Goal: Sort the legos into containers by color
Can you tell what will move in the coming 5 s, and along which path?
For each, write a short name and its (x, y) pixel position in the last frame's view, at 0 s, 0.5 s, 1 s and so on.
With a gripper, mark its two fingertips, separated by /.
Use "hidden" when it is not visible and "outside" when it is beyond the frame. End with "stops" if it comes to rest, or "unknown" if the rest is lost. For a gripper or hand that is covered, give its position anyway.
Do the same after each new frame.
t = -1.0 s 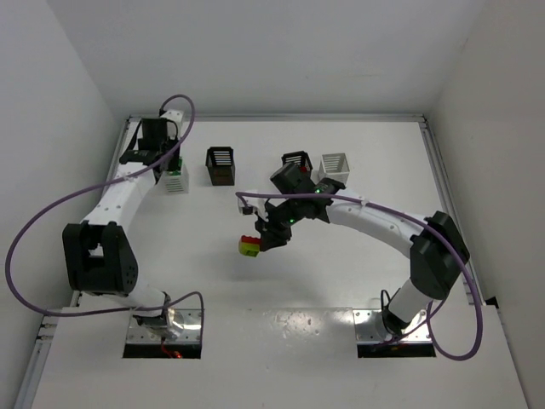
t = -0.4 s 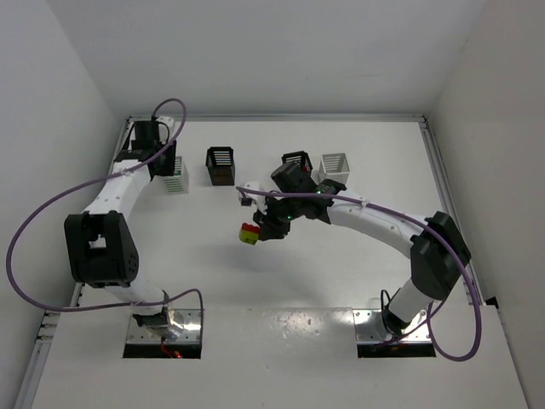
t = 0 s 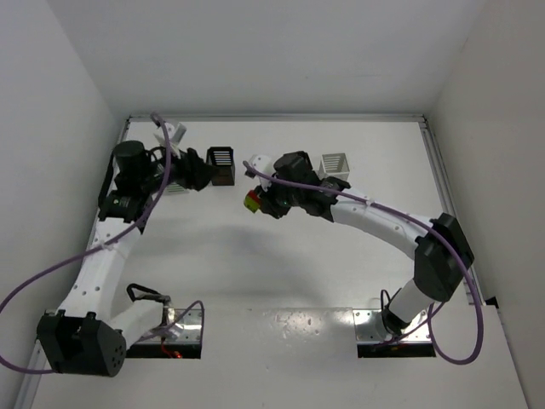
red lego brick: (255, 197) (250, 178) (246, 179) (264, 164) (283, 154) (290, 159) (295, 169) hidden hidden hidden hidden
lime lego brick: (251, 204) (246, 185) (244, 186) (242, 194) (241, 201) (241, 201) (242, 202) (245, 203) (245, 197) (244, 195) hidden
robot's left gripper: (203, 160)/(219, 168) (231, 184)/(242, 187) (236, 185)/(246, 186) (240, 185)/(244, 186) (238, 200)/(243, 202) (237, 197)/(243, 200) (238, 197)/(243, 200) (243, 199)/(247, 201) (241, 194)/(246, 193) (241, 194)/(245, 193) (232, 195)/(245, 191)
robot's right gripper: (263, 209)/(267, 203) (258, 190)/(263, 185) (254, 192)/(259, 186) (257, 189)/(262, 184) (302, 159)/(308, 156) (298, 169)/(304, 165) (287, 168)/(297, 161) (268, 215)/(271, 193) (251, 210)/(261, 190) (243, 204)/(252, 189) (247, 200)/(250, 194)

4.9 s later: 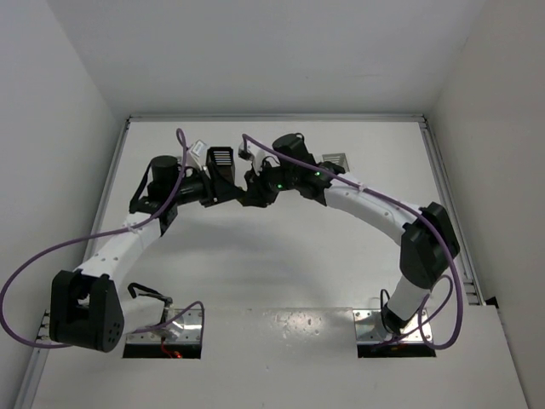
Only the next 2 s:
lime lego brick: hidden (298, 171) (325, 160) (334, 165) (334, 170)
robot's left gripper: (238, 195)/(245, 192) (216, 174)/(234, 172) (203, 164)/(227, 167) (199, 165)/(224, 167) (194, 165)/(220, 168)
robot's right gripper: (244, 200)/(247, 195) (296, 181)/(301, 177) (332, 164)/(337, 161) (334, 160)/(342, 156) (335, 161)/(348, 155)

